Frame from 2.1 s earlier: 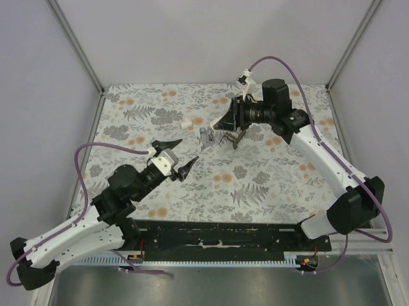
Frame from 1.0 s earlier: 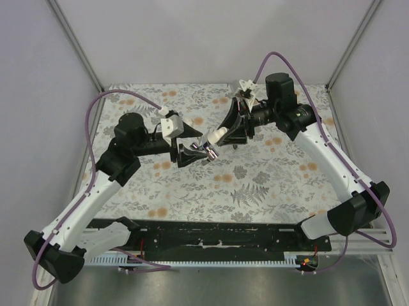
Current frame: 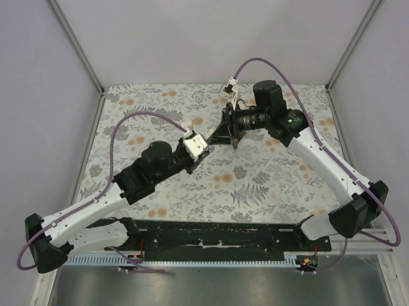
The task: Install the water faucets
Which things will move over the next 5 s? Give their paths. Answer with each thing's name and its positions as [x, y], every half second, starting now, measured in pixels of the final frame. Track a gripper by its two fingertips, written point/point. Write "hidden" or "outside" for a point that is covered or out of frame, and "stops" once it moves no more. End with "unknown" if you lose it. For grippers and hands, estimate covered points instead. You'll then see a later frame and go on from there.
chrome faucet: [202, 146] [204, 145] [205, 145] [203, 150] [202, 145] [203, 143] [203, 143] [206, 142] [203, 144] [198, 152] [194, 160]
white elbow fitting: [213, 133] [212, 133] [216, 131] [216, 134] [215, 130] [215, 126] [212, 126] [212, 124] [210, 127] [204, 135] [197, 142]
left gripper: [204, 143]/[210, 152] [192, 140]/[202, 144] [188, 130]/[198, 139] [200, 126]/[204, 145] [207, 133]/[207, 149] [206, 136]/[209, 147] [205, 138]/[212, 147] [202, 136]/[213, 142] [202, 137]/[212, 144] [198, 146]/[206, 152] [194, 156]/[200, 160]
right gripper: [212, 135]/[208, 142] [211, 133]/[209, 138] [216, 128]/[214, 137] [217, 128]/[218, 143] [214, 124]/[218, 138] [212, 121]/[217, 134] [212, 120]/[215, 132] [210, 117]/[215, 126] [209, 117]/[213, 124] [210, 117]/[210, 124] [220, 112]/[216, 119]

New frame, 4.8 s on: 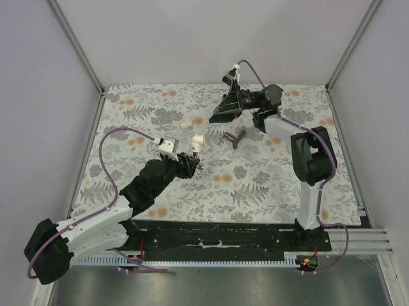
chrome faucet: [194, 160] [194, 159] [202, 149] [206, 150] [206, 148] [209, 143] [216, 137] [213, 147] [209, 148] [211, 148] [212, 142]
white elbow fitting: [197, 142] [197, 141] [206, 130] [213, 131] [214, 134] [216, 130] [225, 121] [218, 125] [212, 125] [212, 126] [210, 128]
left gripper: [194, 156]/[200, 161] [194, 155]/[200, 159] [202, 145]/[208, 149] [208, 145]/[215, 150] [206, 143]/[214, 149] [201, 137]/[214, 142] [194, 125]/[208, 143] [208, 129]/[210, 147] [210, 132]/[213, 151] [211, 140]/[214, 153] [214, 138]/[224, 148]
right gripper: [213, 113]/[209, 122] [232, 110]/[229, 114] [240, 117]/[236, 121] [213, 128]/[210, 132] [208, 128]/[206, 133] [212, 124]/[215, 131] [220, 115]/[218, 118] [217, 117]/[209, 128] [209, 117]/[205, 130] [209, 118]/[205, 131] [204, 123]/[200, 128]

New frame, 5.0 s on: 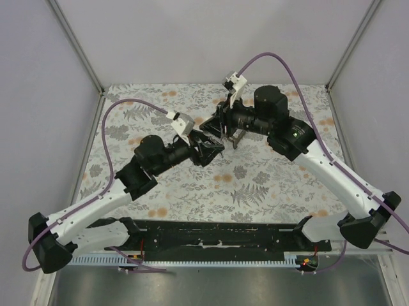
chrome faucet: [212, 142] [213, 141] [215, 142] [208, 144] [207, 141] [216, 138] [220, 140] [211, 147] [211, 154] stops
white elbow fitting: [210, 128] [213, 128] [215, 129] [207, 131] [207, 130] [222, 124] [225, 124] [215, 130] [214, 136] [214, 137] [213, 134]
left gripper: [214, 138]/[224, 147] [198, 130]/[214, 144] [192, 126]/[207, 143] [206, 136]/[214, 153] [207, 139]/[215, 144] [197, 131]/[212, 139] [190, 129]/[204, 144] [203, 134]/[211, 152] [209, 135]/[212, 154] [212, 140]/[214, 154] [213, 143]/[216, 152]
right gripper: [204, 123]/[200, 128] [209, 123]/[206, 129] [211, 122]/[207, 128] [205, 123]/[199, 132] [203, 125]/[200, 130] [216, 120]/[218, 126] [221, 117]/[220, 124] [212, 121]/[208, 131] [208, 128]/[209, 140] [206, 130]/[209, 143] [206, 126]/[205, 138]

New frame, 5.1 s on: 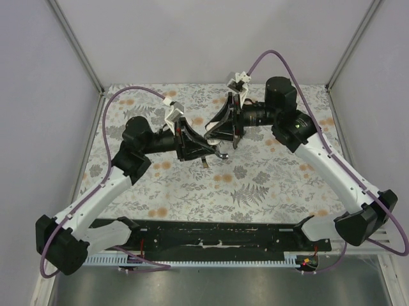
chrome faucet: [213, 154] [216, 146] [224, 144] [220, 149] [218, 149] [218, 148] [216, 145] [215, 142] [216, 144] [212, 148] [211, 145]
white elbow fitting: [212, 133] [217, 133] [228, 126] [221, 125] [217, 126] [216, 126] [213, 128] [213, 129] [214, 130] [209, 135] [207, 134]
left gripper: [213, 143]/[216, 152] [209, 140]/[221, 148] [207, 133]/[223, 148] [205, 134]/[214, 154] [212, 136]/[220, 156] [216, 139]/[224, 152] [212, 138]/[224, 149] [206, 135]/[223, 147] [199, 130]/[214, 146] [201, 132]/[211, 151] [208, 138]/[214, 150]
right gripper: [206, 126]/[204, 137] [212, 128]/[212, 135] [224, 121]/[224, 128] [217, 117]/[212, 127] [212, 118]/[209, 129] [210, 117]/[208, 129] [208, 121]/[206, 130] [207, 124]/[207, 130] [210, 121]/[209, 129] [205, 124]/[204, 133] [203, 122]/[201, 131]

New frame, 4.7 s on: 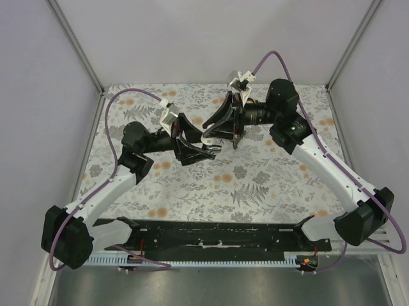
chrome faucet: [210, 150] [211, 141] [205, 140] [205, 143] [208, 147] [209, 150] [212, 150] [207, 145] [199, 139] [193, 138] [201, 146]
left gripper: [206, 136]/[214, 156] [210, 140]/[215, 145] [199, 134]/[209, 141] [194, 131]/[205, 143] [199, 130]/[206, 147] [207, 132]/[210, 151] [210, 138]/[213, 149] [204, 137]/[209, 144] [196, 133]/[203, 139] [192, 133]/[200, 139] [202, 138]/[205, 144]
right gripper: [203, 126]/[203, 136] [203, 119]/[198, 128] [202, 123]/[200, 128] [205, 119]/[203, 127] [206, 120]/[206, 130] [204, 122]/[207, 132] [203, 121]/[206, 131] [207, 118]/[208, 126] [212, 114]/[211, 120] [220, 109]/[213, 122] [219, 121]/[220, 141]

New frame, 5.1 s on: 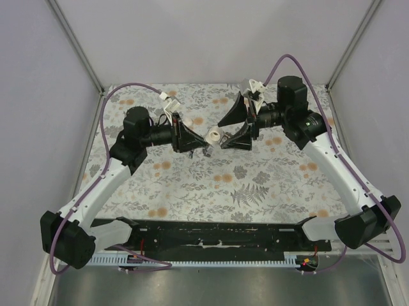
chrome faucet: [203, 149] [203, 151] [204, 148] [204, 153] [197, 157] [199, 162] [202, 167] [200, 169] [190, 161] [186, 154] hidden
white elbow fitting: [213, 136] [215, 136] [213, 133] [210, 143] [208, 147] [215, 153] [219, 159] [218, 164] [208, 160] [202, 153] hidden
left gripper: [204, 139]/[207, 145] [205, 140]/[208, 147] [205, 137]/[208, 145] [200, 151]/[210, 153] [196, 151]/[203, 156] [203, 153]/[207, 161] [208, 156]/[211, 164] [209, 157]/[211, 166] [198, 149]/[201, 160] [187, 147]/[195, 151] [159, 131]/[167, 129]
right gripper: [218, 124]/[222, 147] [212, 127]/[217, 146] [213, 123]/[210, 135] [206, 135]/[203, 141] [220, 132]/[214, 149] [223, 134]/[222, 162] [219, 144]/[222, 173] [217, 153]/[220, 172] [214, 154]/[207, 171] [214, 154]/[206, 165] [223, 155]/[236, 169]

